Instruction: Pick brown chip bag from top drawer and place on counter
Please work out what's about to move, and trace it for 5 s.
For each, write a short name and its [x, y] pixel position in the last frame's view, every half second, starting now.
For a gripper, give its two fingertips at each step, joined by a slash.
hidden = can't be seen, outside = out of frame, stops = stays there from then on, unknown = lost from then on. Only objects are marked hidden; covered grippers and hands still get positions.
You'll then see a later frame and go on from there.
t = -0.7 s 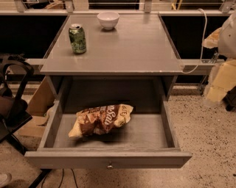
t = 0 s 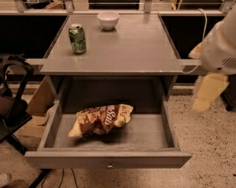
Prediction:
brown chip bag: [101, 120] [101, 120] [101, 120] [101, 120] [101, 120] [101, 120] [101, 120] [101, 117] [103, 107] [108, 93] [115, 70]
robot gripper: [195, 115]/[188, 56] [169, 125]/[164, 70] [142, 135]/[141, 84] [120, 140]/[121, 94] [109, 135]/[110, 95] [101, 133]/[103, 100] [100, 129]/[102, 112] [101, 122]/[102, 117] [103, 111]/[103, 106] [106, 95]/[107, 91] [112, 71]/[114, 67]

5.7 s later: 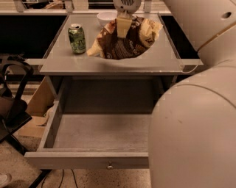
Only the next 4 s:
brown chip bag: [125, 39] [130, 28] [132, 25] [137, 19] [139, 15] [139, 15] [139, 28] [138, 41] [138, 41]
robot gripper: [121, 39]/[123, 35] [125, 29]/[127, 24] [127, 25]/[129, 21] [132, 19]/[134, 15] [136, 14]/[138, 11] [136, 15]/[138, 11] [135, 16]/[138, 11] [132, 21]/[142, 8] [128, 26]/[146, 4]

